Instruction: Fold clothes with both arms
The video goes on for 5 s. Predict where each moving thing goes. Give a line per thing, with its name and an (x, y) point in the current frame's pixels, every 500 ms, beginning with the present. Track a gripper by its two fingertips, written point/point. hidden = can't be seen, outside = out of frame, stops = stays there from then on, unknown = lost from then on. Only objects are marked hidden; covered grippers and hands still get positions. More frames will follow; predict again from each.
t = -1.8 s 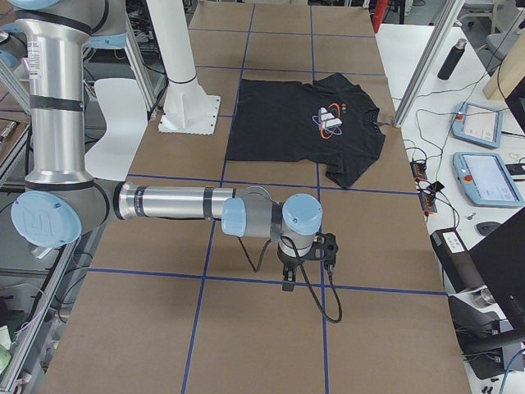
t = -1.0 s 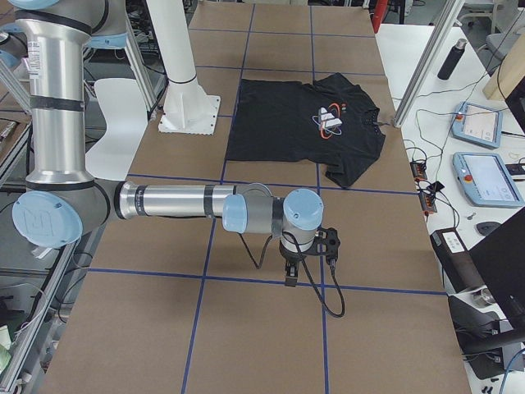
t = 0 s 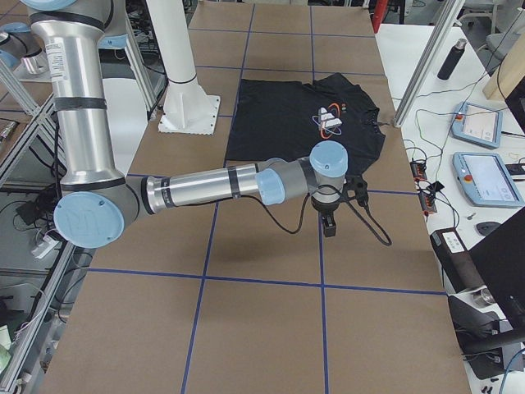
robot's left gripper: outside (329, 11)/(328, 17) (337, 20)/(334, 25) (339, 29)/(338, 34) (341, 31)/(341, 36) stops
robot's right gripper: (319, 208)/(325, 234) (329, 183)/(336, 207) (332, 174)/(339, 196) (337, 170)/(346, 192) (338, 169)/(345, 189) (340, 172)/(346, 188) (341, 174)/(347, 189) (341, 178)/(347, 191) (343, 180)/(347, 188) (347, 181)/(347, 181) (349, 164)/(350, 164)

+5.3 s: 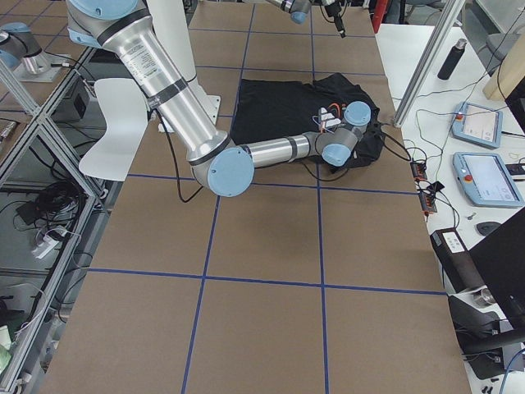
robot's left gripper: (343, 33)/(343, 37) (342, 33)/(342, 37) (342, 33)/(342, 37) (342, 33)/(342, 37) (343, 33)/(343, 37) (344, 38)/(345, 42) (342, 58)/(344, 62) (342, 65)/(344, 70) (338, 70)/(341, 75) stops
robot's right gripper: (346, 152)/(346, 152) (337, 132)/(337, 132) (352, 127)/(352, 127) (357, 127)/(357, 127) (359, 124)/(362, 135) (364, 122)/(367, 139) (359, 120)/(361, 139) (357, 117)/(358, 136) stops

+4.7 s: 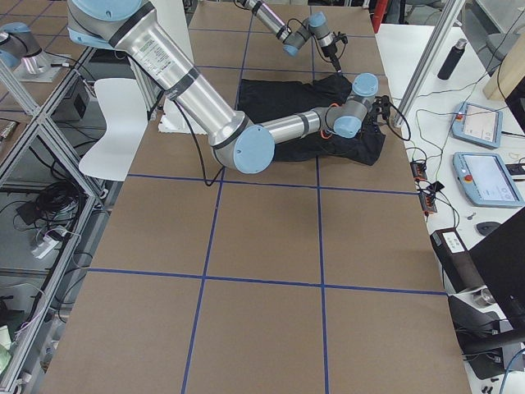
robot's left gripper: (338, 71)/(340, 76) (338, 71)/(340, 76) (338, 72)/(340, 76) (338, 72)/(340, 76) (338, 72)/(340, 76) (338, 72)/(340, 76) (338, 73)/(340, 76) (339, 75)/(339, 75) (339, 72)/(339, 72) (338, 78)/(338, 78) (343, 93)/(343, 93)

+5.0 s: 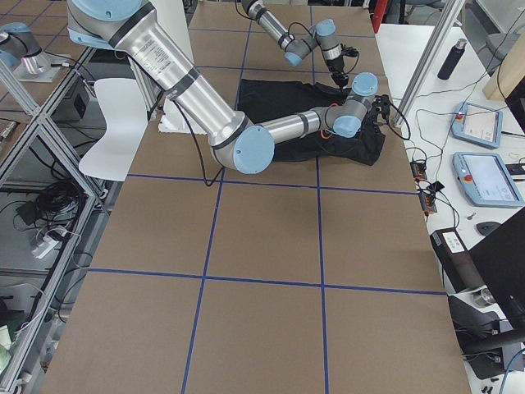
robot's left gripper: (343, 93)/(343, 93) (343, 101)/(343, 101) (343, 104)/(343, 104) (345, 103)/(346, 103) (337, 95)/(345, 94) (317, 75)/(323, 74) (300, 56)/(304, 57) (297, 52)/(301, 53) stops
robot's right gripper: (356, 116)/(357, 135) (355, 117)/(356, 136) (355, 119)/(356, 139) (355, 120)/(356, 139) (354, 118)/(354, 138) (333, 124)/(331, 144) (292, 133)/(287, 152) (248, 141)/(244, 160) (230, 144)/(227, 163) (226, 147)/(224, 160) (225, 148)/(223, 161)

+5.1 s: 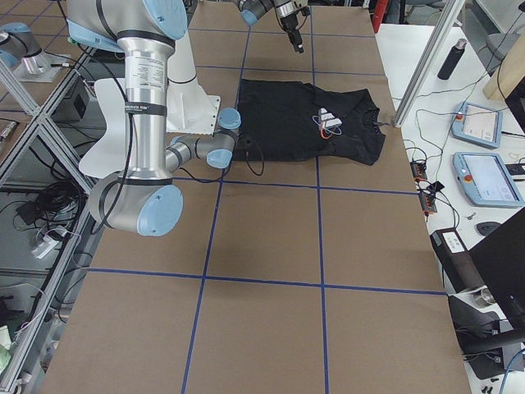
robot's left gripper: (297, 51)/(301, 53) (297, 51)/(301, 53) (297, 51)/(301, 53) (297, 51)/(301, 53) (297, 51)/(301, 53) (297, 51)/(301, 53) (297, 51)/(301, 53) (292, 52)/(296, 54) (267, 66)/(270, 69) (249, 74)/(253, 78) (245, 73)/(249, 77)
robot's right gripper: (225, 148)/(223, 161) (226, 150)/(223, 161) (226, 152)/(224, 160) (226, 152)/(225, 160) (227, 153)/(225, 161) (226, 156)/(226, 157) (229, 151)/(229, 151) (232, 144)/(232, 145) (235, 137)/(234, 138) stops

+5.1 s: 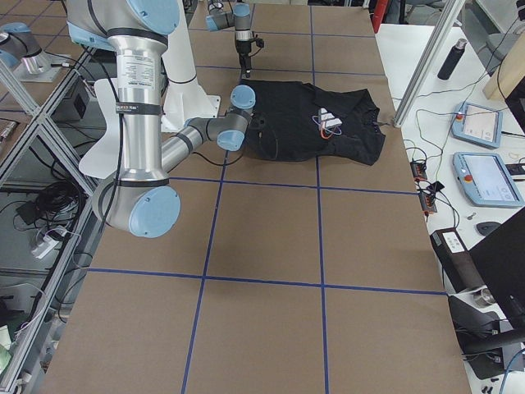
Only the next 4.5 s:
robot's left gripper: (243, 74)/(247, 78) (240, 78)/(244, 82) (240, 78)/(244, 82) (240, 79)/(243, 83) (239, 80)/(242, 84) (239, 80)/(242, 84) (239, 82)/(242, 85) (240, 83)/(241, 85) (241, 82)/(241, 82) (237, 73)/(237, 73)
robot's right gripper: (236, 134)/(236, 134) (236, 133)/(236, 134) (236, 133)/(236, 133) (236, 133)/(236, 133) (236, 133)/(236, 133) (237, 133)/(237, 134) (237, 133)/(237, 134) (237, 133)/(237, 134) (237, 134)/(237, 134) (224, 136)/(224, 136)

